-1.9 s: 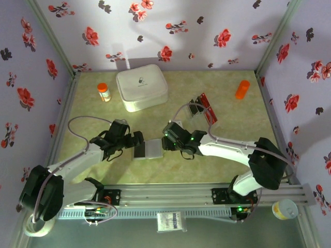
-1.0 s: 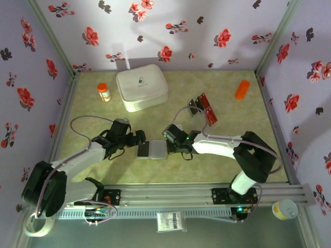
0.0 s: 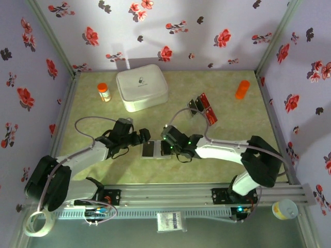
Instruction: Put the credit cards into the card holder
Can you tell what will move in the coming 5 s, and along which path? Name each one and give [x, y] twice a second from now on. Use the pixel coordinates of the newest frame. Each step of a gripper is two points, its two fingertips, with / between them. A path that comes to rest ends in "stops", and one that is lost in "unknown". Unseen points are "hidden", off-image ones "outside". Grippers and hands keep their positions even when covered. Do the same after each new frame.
olive green card holder: [156, 149] [156, 149] [156, 149] [156, 149] [157, 149] [158, 149] [159, 148] [161, 148] [165, 148] stops
robot's left gripper: [133, 140]/[148, 135] [133, 140]/[148, 135] [136, 142]/[151, 137] [139, 143]/[155, 138] [142, 143]/[157, 139] [144, 137]/[158, 132] [145, 137]/[159, 131] [147, 136]/[160, 130] [161, 134]/[174, 130] [164, 139]/[177, 135] [163, 147]/[179, 148]
robot's right gripper: [164, 146]/[164, 146] [167, 151]/[167, 151] [166, 150]/[166, 150] [165, 150]/[166, 150] [165, 150]/[165, 150] [169, 146]/[169, 146] [171, 142]/[178, 142] [177, 147]/[178, 147] [177, 143]/[177, 143] [190, 141]/[195, 142] [195, 142]/[200, 143]

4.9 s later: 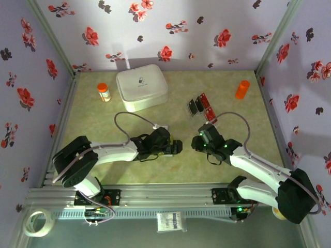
robot's left gripper: [163, 145]/[180, 145] [161, 146]/[179, 149] [155, 126]/[173, 126] [126, 123]/[144, 119] [122, 123]/[141, 121] [132, 125]/[150, 126] [143, 135]/[161, 139] [147, 138]/[163, 143] stops
robot's right gripper: [195, 142]/[200, 143] [194, 142]/[200, 143] [190, 142]/[195, 144] [157, 141]/[162, 140] [161, 146]/[164, 146] [169, 152]/[172, 152] [169, 152]/[172, 152] [169, 152]/[172, 152] [174, 145]/[177, 145] [177, 141]/[184, 142] [172, 141]/[179, 142]

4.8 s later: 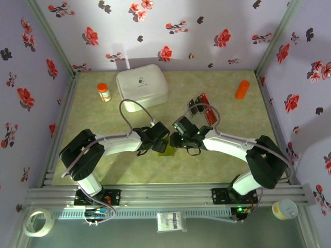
robot's right gripper: [173, 141]/[180, 142] [172, 142]/[178, 142] [175, 144]/[178, 144] [177, 143]/[177, 143] [174, 143]/[174, 143] [171, 144]/[171, 144] [170, 144]/[171, 144] [170, 145]/[170, 145] [169, 146]/[170, 146] [169, 145]/[170, 145] [168, 143]/[169, 143]

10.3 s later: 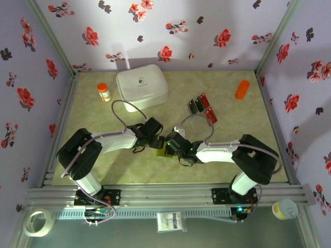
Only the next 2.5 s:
robot's left gripper: [143, 138]/[160, 142] [140, 134]/[158, 136] [118, 120]/[136, 117] [87, 115]/[106, 109] [80, 116]/[98, 111] [89, 118]/[107, 116]
robot's right gripper: [169, 146]/[169, 147] [165, 139]/[174, 140] [202, 123]/[219, 130] [244, 113]/[261, 126] [246, 110]/[263, 120] [236, 116]/[253, 123]

